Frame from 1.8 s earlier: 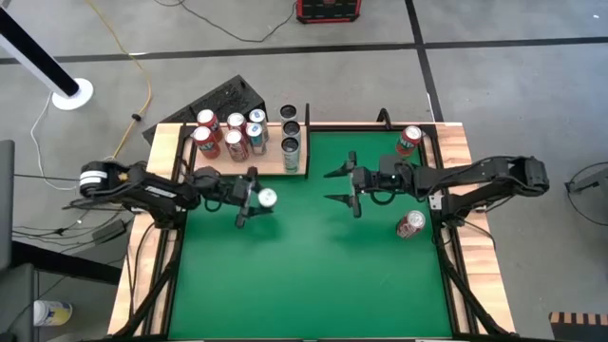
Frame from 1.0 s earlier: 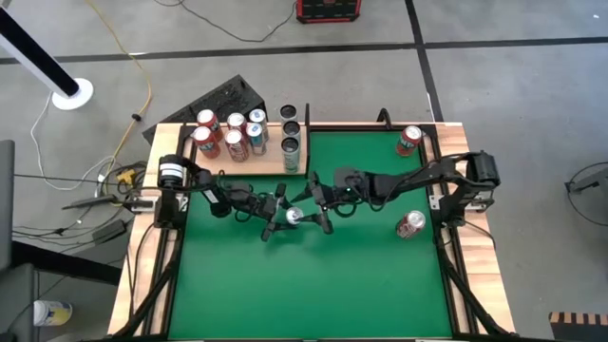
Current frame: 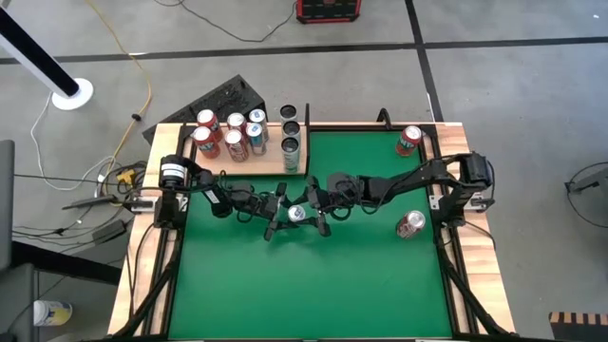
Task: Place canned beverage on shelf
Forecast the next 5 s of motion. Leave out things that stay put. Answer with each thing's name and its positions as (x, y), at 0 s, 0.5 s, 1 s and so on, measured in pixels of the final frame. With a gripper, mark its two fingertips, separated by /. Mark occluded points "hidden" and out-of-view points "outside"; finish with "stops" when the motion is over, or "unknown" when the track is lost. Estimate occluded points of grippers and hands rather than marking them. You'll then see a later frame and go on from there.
slim teal can: (296, 214) (300, 209) (301, 208) (303, 208) (303, 209) (293, 200) (282, 192) (270, 174) (265, 165) (263, 160) (267, 159)
robot's left gripper: (303, 210)/(300, 223) (306, 204)/(304, 217) (307, 204)/(305, 217) (307, 203)/(306, 217) (308, 205)/(306, 220) (307, 208)/(305, 220) (293, 192)/(292, 205) (270, 161)/(274, 173) (265, 149)/(269, 160) (264, 148)/(270, 158) (267, 147)/(274, 156)
robot's right gripper: (296, 226)/(292, 209) (295, 223)/(293, 206) (296, 221)/(294, 204) (298, 218)/(297, 203) (299, 219)/(297, 204) (298, 222)/(296, 203) (312, 208)/(309, 187) (317, 203)/(315, 182) (316, 200)/(315, 179) stops

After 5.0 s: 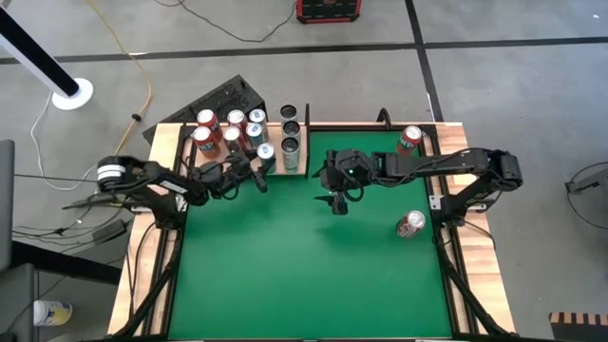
robot's left gripper: (267, 147)/(274, 156) (265, 147)/(273, 156) (264, 147)/(274, 158) (258, 141)/(270, 153) (254, 158)/(261, 175) (258, 208)/(256, 223) (255, 209)/(253, 221) (250, 165)/(257, 176) (262, 138)/(275, 157) (264, 140)/(278, 158) (265, 143)/(278, 159)
robot's right gripper: (313, 198)/(312, 178) (314, 199)/(312, 178) (313, 199)/(312, 178) (313, 198)/(312, 178) (289, 181)/(289, 159) (267, 166)/(267, 146) (261, 158)/(264, 139) (291, 156)/(291, 135) (339, 149)/(339, 127) (351, 153)/(351, 132) (357, 151)/(359, 130)

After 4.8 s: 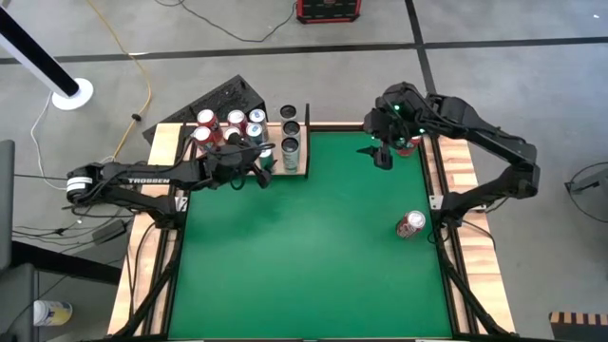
robot's left gripper: (263, 141)/(277, 158) (265, 142)/(277, 157) (260, 138)/(273, 154) (253, 142)/(268, 156) (257, 143)/(271, 157) (260, 143)/(269, 155) (269, 145)/(274, 159) (268, 144)/(271, 157) (266, 142)/(270, 157) (263, 137)/(268, 154) (243, 116)/(251, 127)

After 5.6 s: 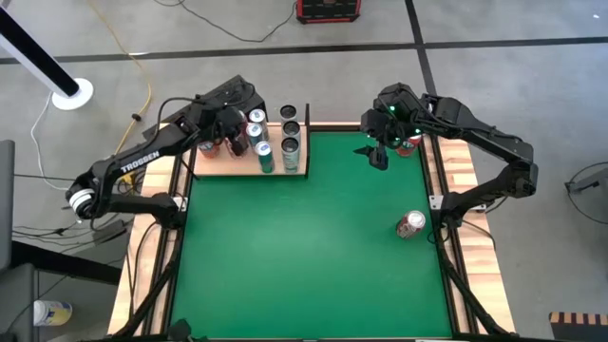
robot's left gripper: (245, 123)/(245, 123) (251, 127)/(251, 127) (253, 128)/(253, 128) (247, 116)/(247, 116) (250, 113)/(250, 113) (254, 117)/(254, 117) (253, 114)/(253, 114) (251, 127)/(251, 127) (254, 131)/(254, 131) (246, 126)/(246, 126) (257, 148)/(257, 148)
robot's right gripper: (352, 152)/(355, 131) (353, 152)/(355, 132) (353, 152)/(355, 131) (353, 152)/(355, 132) (353, 152)/(355, 132) (352, 152)/(354, 131) (352, 151)/(354, 130) (352, 151)/(354, 131) (352, 151)/(354, 131) (351, 156)/(353, 135) (372, 135)/(386, 123)

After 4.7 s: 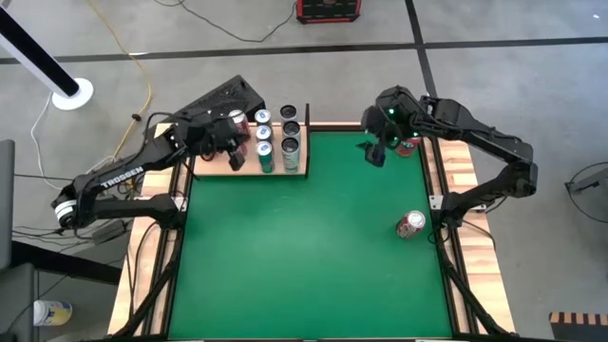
dark red soda can: (410, 224) (410, 224) (410, 224) (410, 224) (410, 224) (407, 221) (353, 205) (307, 195) (289, 198) stops
robot's left gripper: (250, 134)/(250, 134) (257, 155)/(257, 155) (259, 158)/(259, 158) (259, 161)/(259, 161) (260, 163)/(260, 163) (261, 162)/(261, 162) (259, 162)/(259, 162) (252, 167)/(252, 167) (246, 168)/(246, 168) (246, 169)/(246, 169) (260, 178)/(260, 179)
robot's right gripper: (355, 145)/(361, 126) (376, 153)/(389, 143) (390, 207)/(406, 196) (409, 226)/(429, 221) (408, 220)/(427, 214) (404, 220)/(418, 213) (363, 206)/(373, 195) (300, 195)/(303, 180) (292, 201)/(292, 187) (291, 207)/(289, 185) (329, 193)/(327, 172)

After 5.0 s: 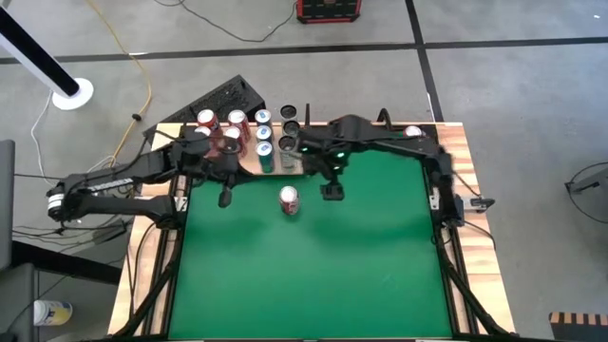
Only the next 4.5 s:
dark red soda can: (289, 200) (289, 200) (289, 201) (290, 201) (289, 201) (290, 202) (276, 193) (260, 181) (243, 169) (237, 162)
robot's left gripper: (258, 177)/(258, 177) (285, 184)/(282, 198) (292, 186)/(293, 208) (294, 184)/(294, 208) (295, 181)/(295, 204) (293, 188)/(292, 206) (288, 184)/(286, 201) (254, 165)/(256, 183) (242, 153)/(246, 169) (237, 146)/(242, 161)
robot's right gripper: (325, 194)/(324, 173) (347, 189)/(349, 168) (348, 187)/(351, 167) (344, 188)/(348, 168) (342, 186)/(346, 166) (343, 181)/(347, 161) stops

